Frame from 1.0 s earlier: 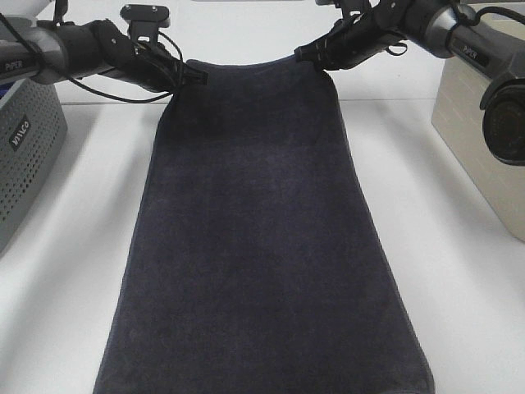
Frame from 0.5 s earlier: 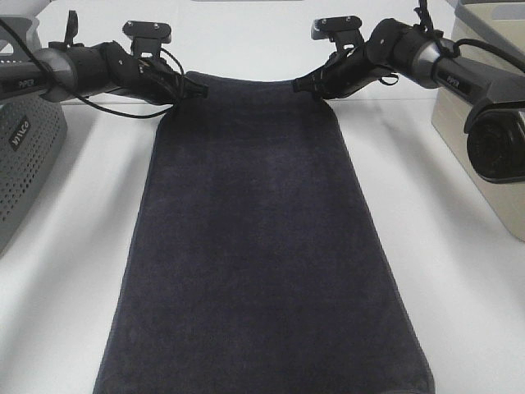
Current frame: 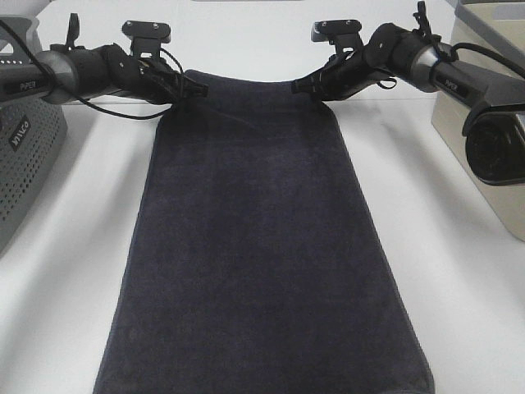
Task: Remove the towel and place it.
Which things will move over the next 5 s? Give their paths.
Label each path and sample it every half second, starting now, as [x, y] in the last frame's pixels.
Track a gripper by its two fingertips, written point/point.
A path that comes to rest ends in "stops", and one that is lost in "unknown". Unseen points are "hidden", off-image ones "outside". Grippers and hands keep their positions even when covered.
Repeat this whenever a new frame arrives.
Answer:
left gripper: [207, 92]/[205, 88] [198, 97]/[205, 91] [187, 103]/[204, 94] [183, 91]/[202, 82] [124, 39]/[173, 43] outside outside outside outside outside outside
right gripper: [293, 85]/[295, 89] [291, 84]/[297, 93] [290, 84]/[299, 97] [303, 62]/[310, 79] [319, 9]/[362, 14] outside outside outside outside outside outside

